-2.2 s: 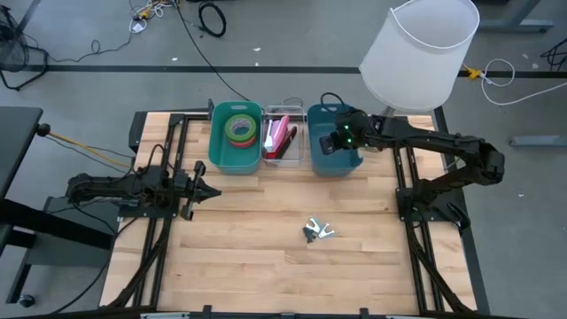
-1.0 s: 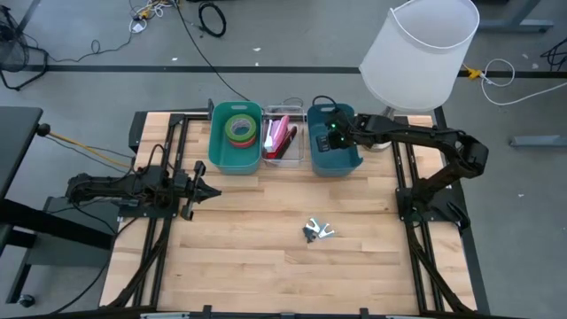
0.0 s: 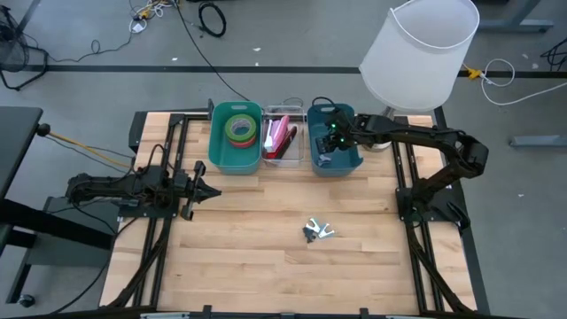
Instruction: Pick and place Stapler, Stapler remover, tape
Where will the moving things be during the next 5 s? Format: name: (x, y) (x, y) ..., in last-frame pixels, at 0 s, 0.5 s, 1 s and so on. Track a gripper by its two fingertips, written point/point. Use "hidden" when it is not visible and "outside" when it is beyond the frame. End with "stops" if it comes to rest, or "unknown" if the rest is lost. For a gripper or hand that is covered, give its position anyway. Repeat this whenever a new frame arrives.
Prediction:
robot's right gripper: (324, 145)/(335, 143) (322, 142)/(333, 140) (324, 140)/(334, 137) (319, 164)/(324, 155) (319, 190)/(320, 177) (326, 220)/(322, 205) (334, 233)/(327, 216) (336, 236)/(327, 216) (336, 239)/(325, 219) (334, 241)/(323, 222) (333, 241)/(321, 222)

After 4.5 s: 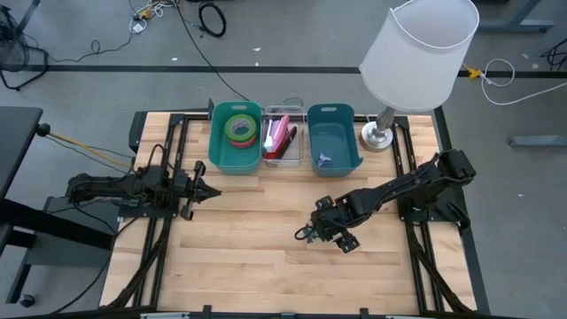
white staple remover: hidden hidden hidden hidden hidden hidden hidden hidden (325, 231) (323, 225) (325, 199)
robot's right gripper: (334, 241)/(323, 222) (333, 241)/(321, 222) (334, 238)/(323, 220) (332, 239)/(322, 222) (332, 237)/(323, 223) (331, 236)/(324, 224) (331, 234)/(325, 225) (331, 233)/(326, 226) (331, 231)/(327, 224) (329, 224)/(325, 216) (326, 202)/(324, 194)

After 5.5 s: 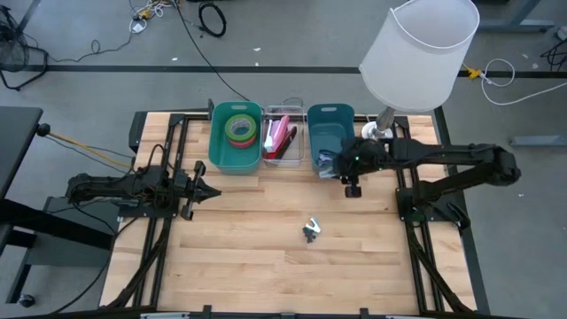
white staple remover: (327, 173) (330, 152) (336, 138) (334, 145) (334, 146) (334, 146) (336, 149) (338, 153) (338, 154) (338, 154) hidden
robot's right gripper: (332, 177)/(332, 169) (335, 155)/(336, 147) (338, 143)/(341, 136) (336, 151)/(338, 144) (336, 150)/(339, 143) (335, 151)/(339, 142) (334, 154)/(340, 139) (334, 153)/(340, 139) (335, 148)/(341, 132) (330, 160)/(334, 143) (325, 189)/(323, 171)

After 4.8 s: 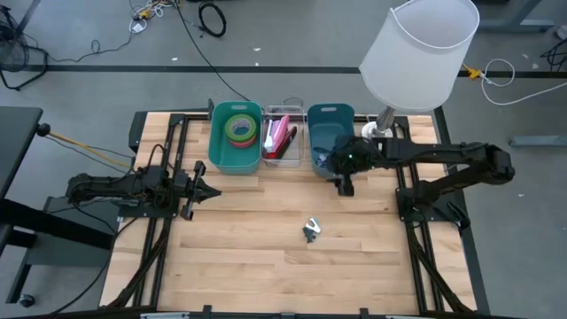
robot's right gripper: (326, 180)/(325, 163) (326, 201)/(322, 182) (329, 216)/(319, 199) (333, 230)/(320, 215) (326, 231)/(314, 217) (327, 233)/(315, 225) (327, 236)/(316, 229) (325, 237)/(313, 229) (320, 238)/(308, 231) (317, 235)/(306, 228) (315, 234)/(309, 230)

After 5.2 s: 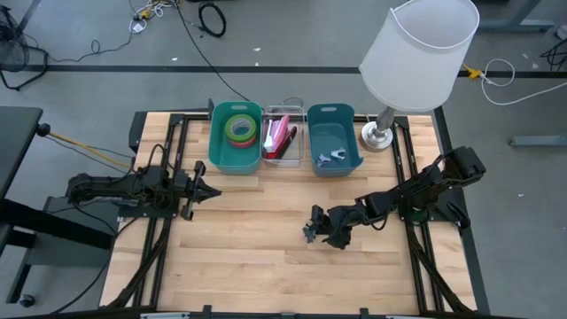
black staple remover: (309, 235) (309, 235) (309, 235) (309, 235) (308, 235) (308, 235) (308, 235) (308, 235) (302, 234) (297, 211) (304, 170)
robot's right gripper: (314, 234)/(309, 230) (314, 234)/(310, 232) (314, 234)/(310, 232) (314, 234)/(310, 232) (312, 232)/(309, 229) (312, 232)/(308, 230) (311, 232)/(309, 230) (310, 231)/(310, 231) (306, 231)/(306, 231) (299, 215)/(299, 215) (305, 164)/(305, 164)

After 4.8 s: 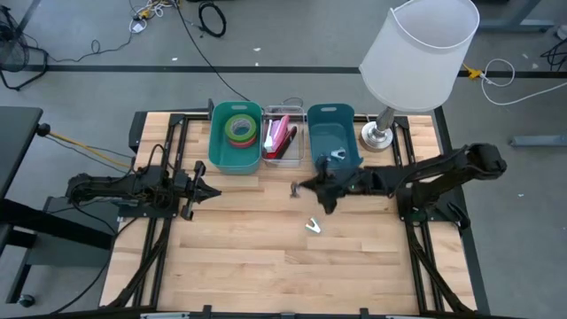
black staple remover: (296, 189) (315, 141) (324, 134) (326, 143) stops
robot's right gripper: (301, 185)/(300, 185) (319, 137)/(319, 137) (330, 128)/(330, 128) (330, 132)/(331, 130) (329, 136)/(332, 126) (326, 137)/(330, 126) (326, 134)/(331, 123) (319, 127)/(325, 114) (314, 143)/(321, 129) (311, 182)/(312, 166) (313, 193)/(315, 177)

